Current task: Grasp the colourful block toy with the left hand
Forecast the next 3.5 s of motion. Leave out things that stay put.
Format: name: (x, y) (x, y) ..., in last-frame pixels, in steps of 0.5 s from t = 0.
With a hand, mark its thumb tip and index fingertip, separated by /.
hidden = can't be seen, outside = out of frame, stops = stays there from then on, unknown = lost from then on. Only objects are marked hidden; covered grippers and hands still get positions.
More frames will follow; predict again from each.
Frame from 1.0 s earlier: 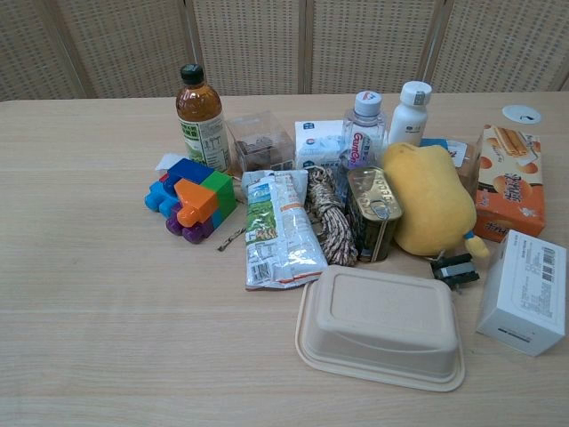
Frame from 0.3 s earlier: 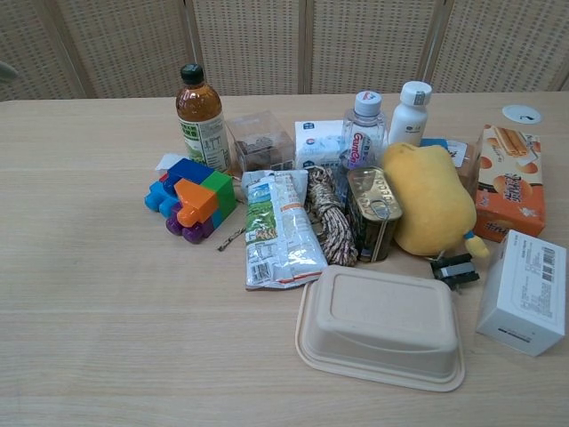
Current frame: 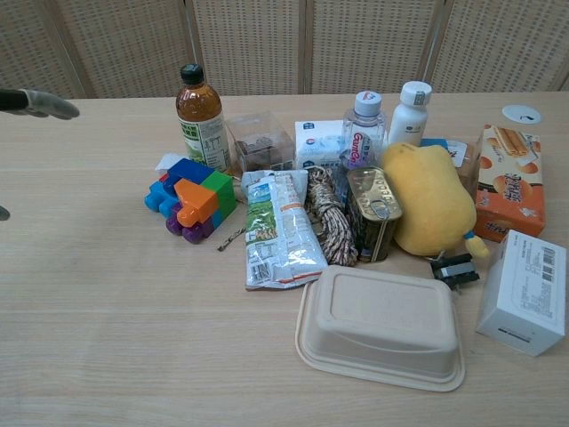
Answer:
colourful block toy: (192, 200) (192, 200) (192, 200) (171, 213) (130, 237) (130, 237) (130, 231) (130, 211)
left robot hand: (7, 215)/(77, 113) (104, 222)/(164, 144) (158, 221)/(211, 151) (133, 245)/(193, 175) (84, 261)/(160, 187) (108, 264)/(180, 191) (119, 268)/(182, 196) (124, 246)/(174, 184)

